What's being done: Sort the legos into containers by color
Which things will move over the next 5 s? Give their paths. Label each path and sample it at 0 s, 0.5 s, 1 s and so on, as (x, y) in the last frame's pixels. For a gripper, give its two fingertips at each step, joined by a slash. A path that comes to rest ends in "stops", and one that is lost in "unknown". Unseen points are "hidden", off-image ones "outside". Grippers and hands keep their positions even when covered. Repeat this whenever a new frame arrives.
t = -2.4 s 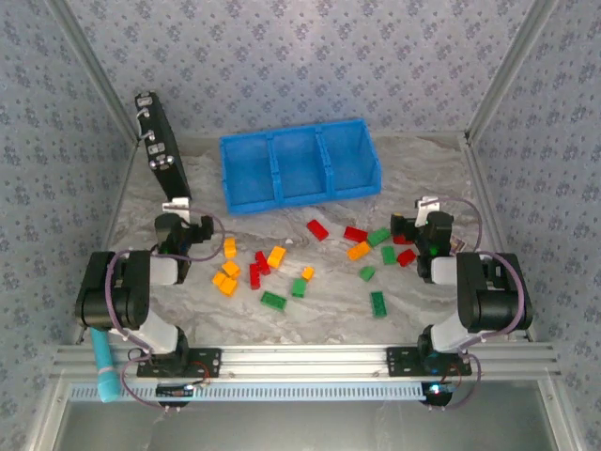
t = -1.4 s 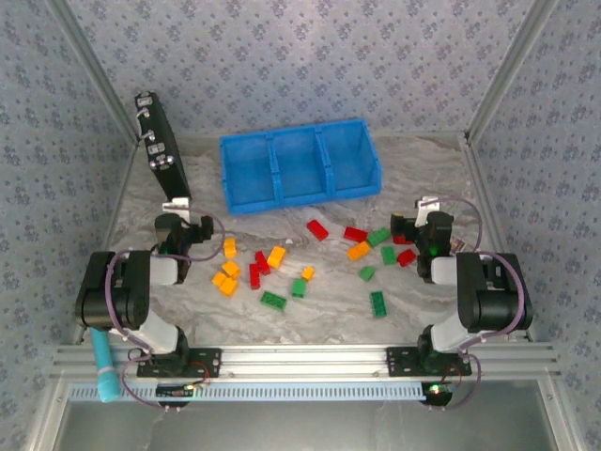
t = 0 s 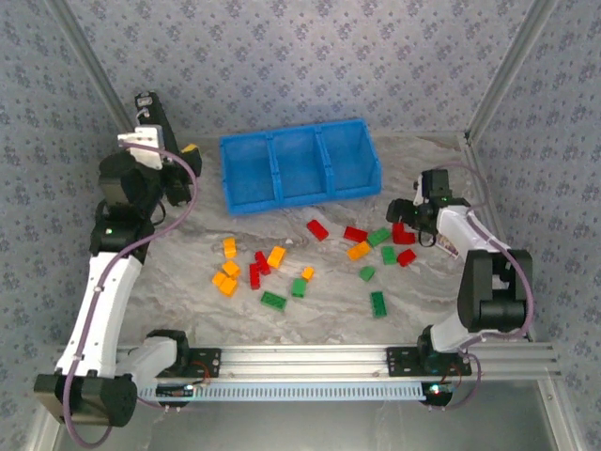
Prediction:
small red square brick: (398, 228) (398, 228) (399, 221) (401, 210) hidden hidden hidden hidden (246, 194) stops
robot's left gripper: (150, 147)/(191, 148) (162, 155)/(203, 162) (168, 158)/(207, 167) (165, 158)/(205, 167) (166, 157)/(206, 168) (172, 162)/(211, 174) (165, 169)/(206, 181) (166, 172)/(207, 184) (168, 168)/(209, 182) (160, 172)/(203, 186) (167, 181)/(208, 195)
robot's right gripper: (393, 215)/(419, 222) (391, 223)/(409, 227) (397, 223)/(406, 224) (388, 174)/(396, 175) (350, 156)/(357, 155) (334, 154)/(341, 153) (263, 144)/(270, 141) (249, 168)/(256, 164) (250, 180)/(263, 171) (271, 197)/(287, 189) (276, 251)/(298, 249)

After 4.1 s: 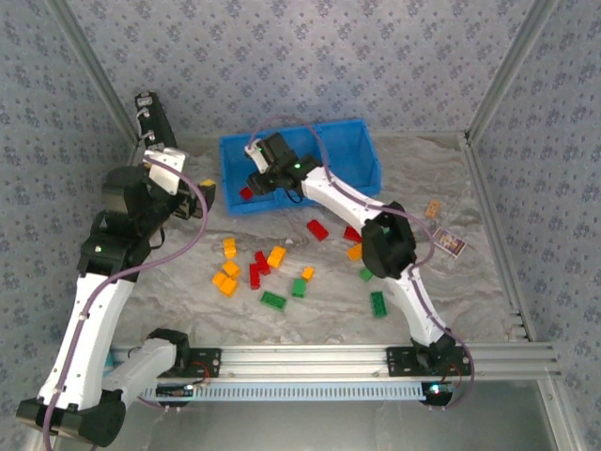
orange rounded brick: (276, 256) (276, 256) (276, 256) (276, 256) hidden hidden hidden (342, 170) (340, 167) stops
orange rectangular brick: (230, 248) (230, 248) (230, 248) (230, 248) (230, 248) (230, 248) (230, 248) (230, 248) (230, 248) (240, 232) (256, 209)
robot's left gripper: (167, 168)/(208, 182) (162, 175)/(204, 188) (164, 182)/(206, 196) (161, 191)/(204, 207) (162, 193)/(204, 207) (176, 227)/(211, 225) (194, 249)/(221, 240) (207, 254)/(231, 247) (221, 251)/(240, 247) (224, 251)/(233, 250) (251, 207)/(258, 210)
robot's right gripper: (254, 182)/(268, 173) (277, 213)/(294, 207) (272, 248)/(295, 248) (268, 246)/(292, 251) (282, 254)/(294, 256) (317, 212)/(327, 212) (353, 176)/(362, 175) (348, 161)/(364, 159) (343, 158)/(360, 156) (345, 148)/(363, 147) (327, 158)/(343, 157)

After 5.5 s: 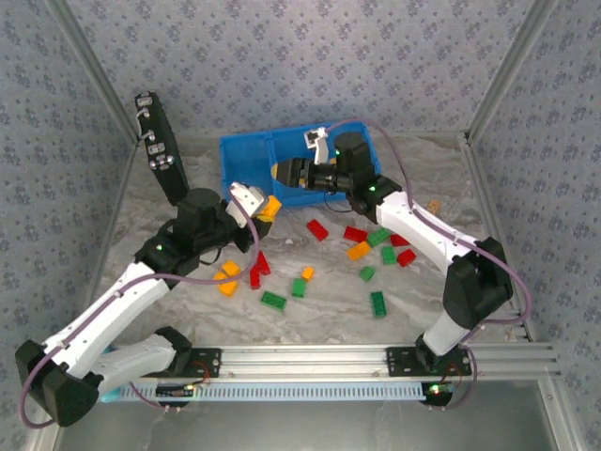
orange rectangular brick: (270, 208) (266, 205) (266, 207) (279, 199) (329, 172) (343, 170) (355, 176) (357, 177) stops
robot's left gripper: (264, 210)/(271, 217) (258, 207)/(266, 215) (258, 208)/(266, 216) (248, 198)/(273, 221) (200, 184)/(237, 206) (193, 192)/(230, 213) (193, 192)/(230, 213) (201, 189)/(236, 210) (181, 185)/(220, 196) (171, 189)/(211, 193) (177, 202)/(212, 203)
robot's right gripper: (274, 170)/(287, 172) (261, 190)/(273, 191) (262, 202)/(271, 202) (266, 199)/(269, 200) (332, 158)/(337, 158) (341, 160)/(347, 160) (343, 164)/(358, 165) (342, 222)/(362, 228) (286, 267)/(309, 270) (288, 285)/(310, 285) (296, 284)/(306, 285)

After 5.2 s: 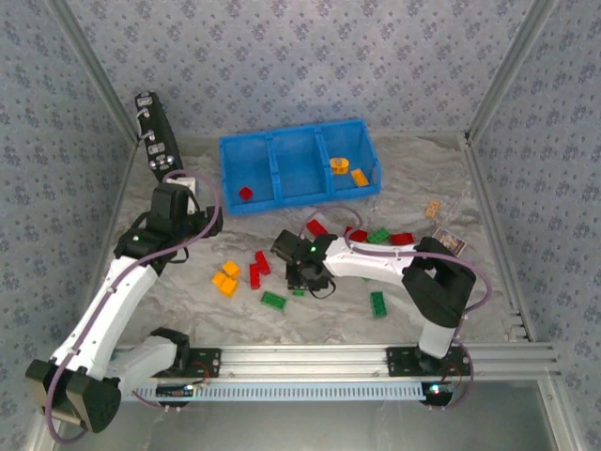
green brick: (299, 287) (299, 284) hidden hidden hidden hidden hidden (300, 176) hidden hidden hidden
red rectangular brick: (317, 229) (317, 229) (317, 229) (317, 229) (317, 229) (317, 229) (318, 230) (318, 230) hidden (249, 172) (257, 186)
robot's left gripper: (183, 215)/(214, 213) (181, 223)/(212, 219) (182, 223)/(213, 220) (202, 220)/(230, 220) (213, 192)/(241, 199) (211, 155)/(243, 168) (212, 154)/(244, 167) (205, 152)/(239, 166) (193, 165)/(229, 182) (183, 172)/(220, 192) (186, 171)/(223, 190)
robot's right gripper: (297, 284)/(307, 284) (294, 287)/(309, 287) (300, 286)/(310, 285) (295, 182)/(305, 180) (297, 176)/(308, 172) (299, 176)/(320, 167) (312, 223)/(332, 210) (311, 234)/(326, 223) (304, 209)/(311, 204) (262, 161)/(269, 155) (241, 180)/(250, 170)

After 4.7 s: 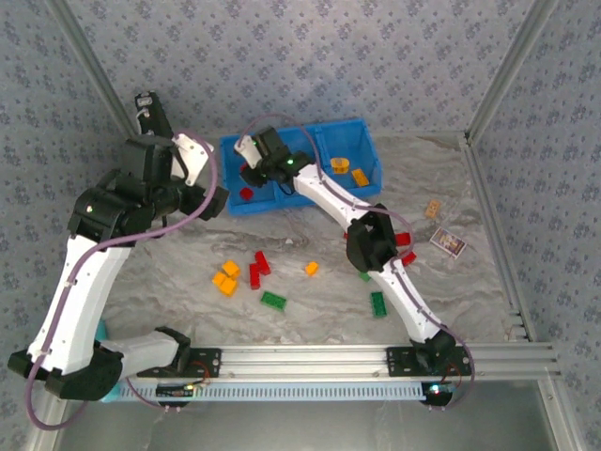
red rectangular brick: (249, 172) (262, 195) stops
small orange square brick: (312, 268) (312, 268) (312, 268) (312, 268) (310, 269) (322, 259) hidden hidden (337, 187) (337, 187) hidden
robot's left gripper: (184, 171)/(221, 191) (187, 171)/(223, 191) (181, 170)/(220, 189) (188, 173)/(225, 195) (179, 175)/(219, 199) (175, 174)/(216, 198) (178, 171)/(218, 195) (186, 161)/(224, 185) stops
robot's right gripper: (247, 173)/(253, 167) (244, 183)/(255, 171) (278, 186)/(295, 177) (308, 253)/(328, 261) (302, 263)/(318, 268) (313, 261)/(320, 262) (356, 175)/(364, 177) (344, 158)/(359, 159) (345, 170)/(368, 171) (342, 219)/(369, 224) (340, 226)/(367, 230)

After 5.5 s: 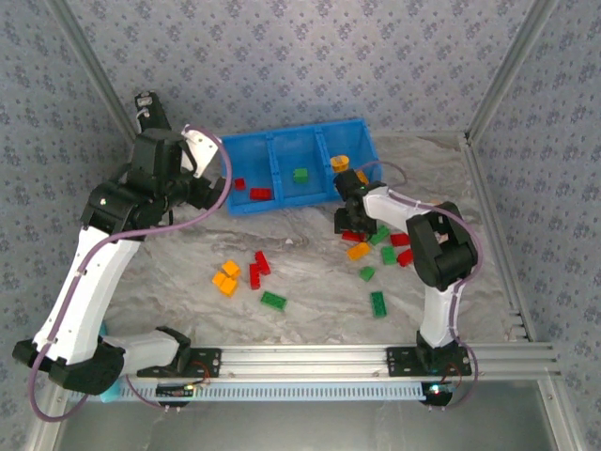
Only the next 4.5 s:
red rectangular brick: (353, 235) (344, 229) hidden hidden hidden hidden (260, 186) stops
robot's left gripper: (184, 157)/(223, 180) (176, 165)/(216, 188) (170, 172)/(210, 193) (167, 169)/(207, 189) (172, 167)/(211, 186) (165, 173)/(207, 192) (157, 178)/(201, 196) (171, 181)/(212, 202) stops
robot's right gripper: (343, 230)/(364, 230) (335, 224)/(353, 223) (284, 154)/(303, 151) (251, 162)/(267, 155) (244, 176)/(259, 166) (256, 184)/(276, 170) (291, 214)/(314, 207) (357, 237)/(381, 251) (357, 237)/(378, 254) (352, 240)/(367, 251)

